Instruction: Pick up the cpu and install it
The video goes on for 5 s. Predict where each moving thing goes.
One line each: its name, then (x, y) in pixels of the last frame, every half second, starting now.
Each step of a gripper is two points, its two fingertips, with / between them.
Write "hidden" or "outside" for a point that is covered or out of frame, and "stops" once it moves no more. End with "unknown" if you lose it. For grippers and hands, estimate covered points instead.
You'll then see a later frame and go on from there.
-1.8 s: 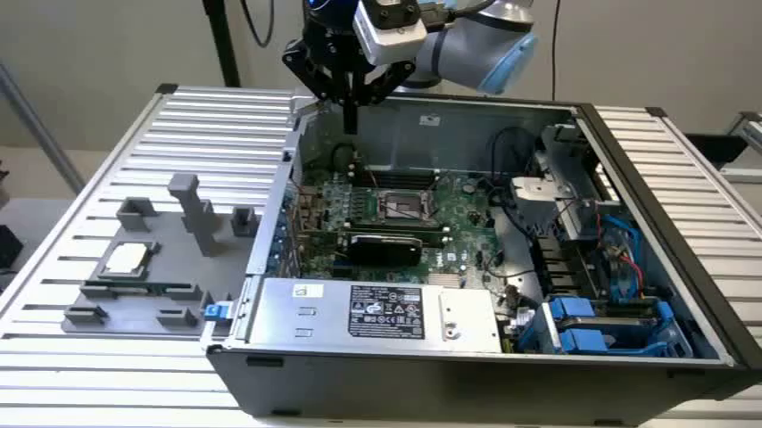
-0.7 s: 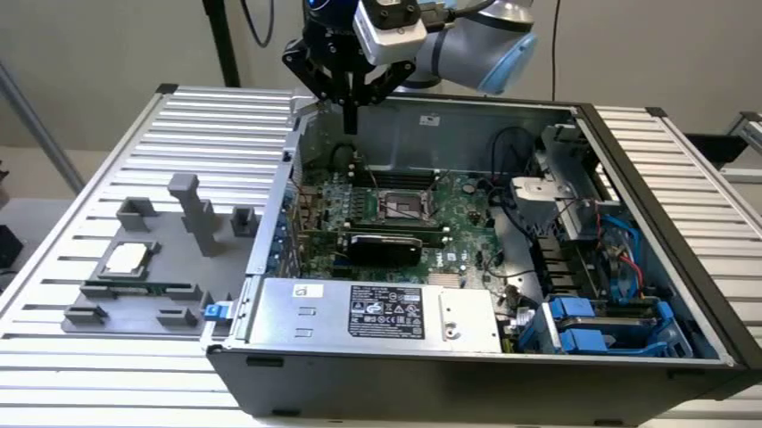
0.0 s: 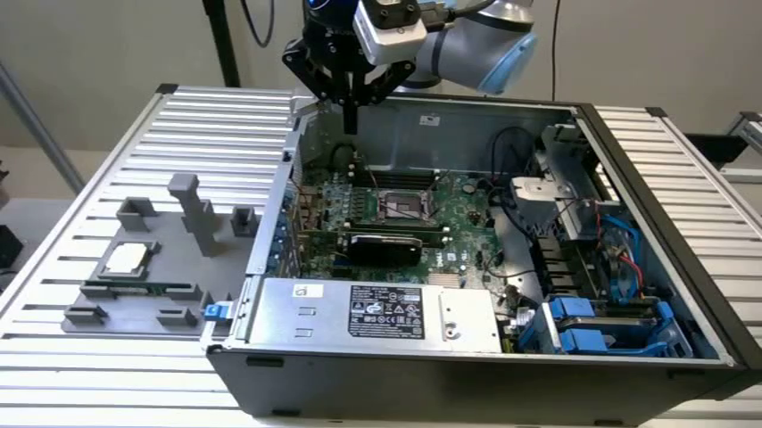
gripper: (353, 133)/(352, 133) (353, 133)/(352, 133) (342, 133)/(341, 133) (322, 133)/(321, 133) (301, 134)/(301, 134) (281, 135)/(280, 135) (259, 136)/(259, 136) (238, 138)/(237, 138) (216, 139)/(215, 139) (193, 142)/(192, 142) (169, 144)/(169, 144)

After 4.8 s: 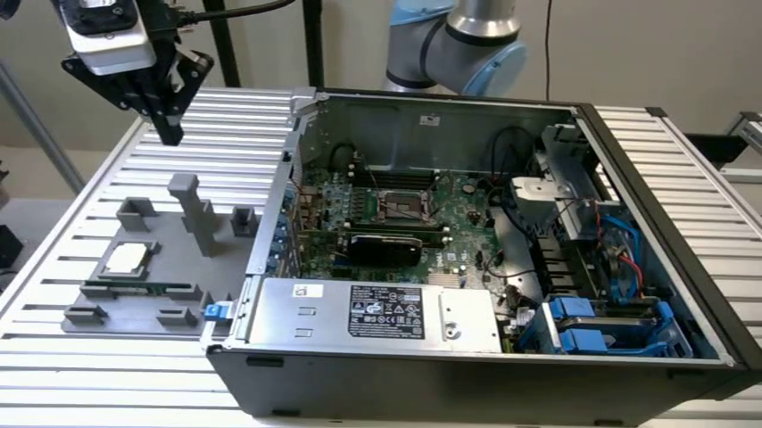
gripper: (179, 143)/(178, 143) (156, 146)/(155, 146) (135, 151)/(134, 151) (116, 157)/(116, 157) (98, 163)/(97, 163) (81, 169)/(80, 169) (73, 175)/(73, 175) stops

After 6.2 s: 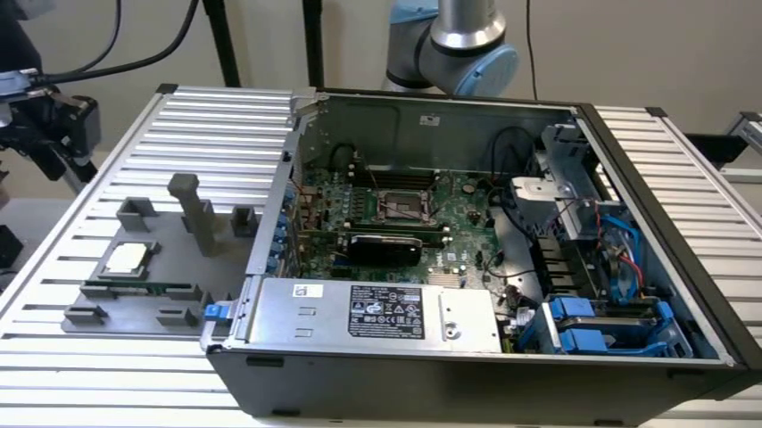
gripper: (89, 180)/(65, 178) (101, 182)/(58, 179) (110, 186)/(57, 182) (113, 191)/(61, 188) (116, 197)/(65, 195) (119, 203)/(68, 200) (122, 208)/(72, 206) (125, 213)/(75, 211) (128, 219)/(78, 217) (130, 224)/(82, 222) (133, 229)/(85, 228)

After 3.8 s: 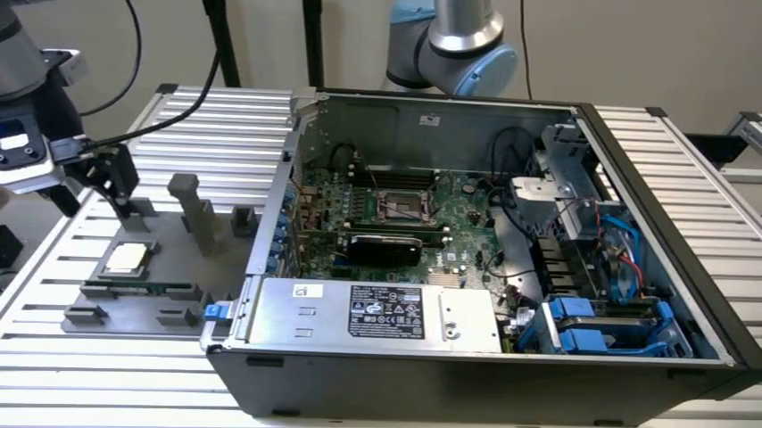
gripper: (127, 217)/(77, 215) (129, 222)/(81, 220) (132, 227)/(84, 226) (135, 232)/(87, 231) (138, 237)/(91, 235) (141, 241)/(94, 240) (144, 246)/(98, 244) (146, 250)/(101, 249) (148, 254)/(103, 252) stops

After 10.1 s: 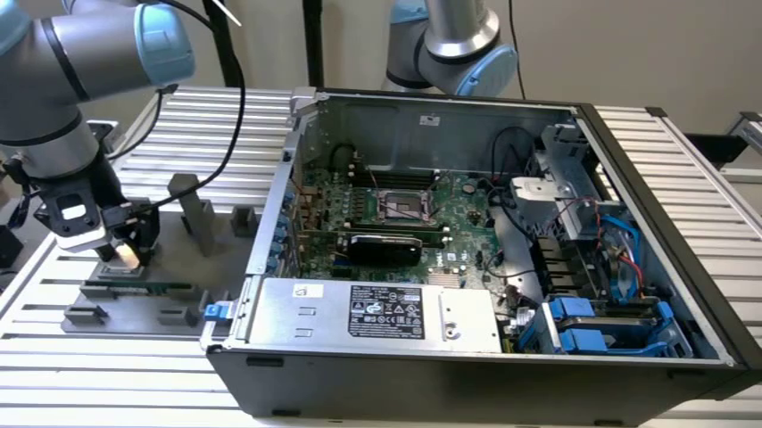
square silver CPU: (125, 257) (123, 254) (119, 248) (112, 237) (105, 226) (98, 215) (93, 203) (90, 191) (93, 177) (102, 161) (115, 145)
gripper: (145, 262)/(112, 260) (144, 261)/(111, 259) (140, 254)/(106, 252) (134, 243)/(99, 242) (129, 232)/(93, 231) (124, 221)/(87, 219) (120, 208)/(81, 206) (117, 195)/(77, 192) (121, 180)/(79, 178) (133, 165)/(90, 163) (147, 149)/(103, 147)

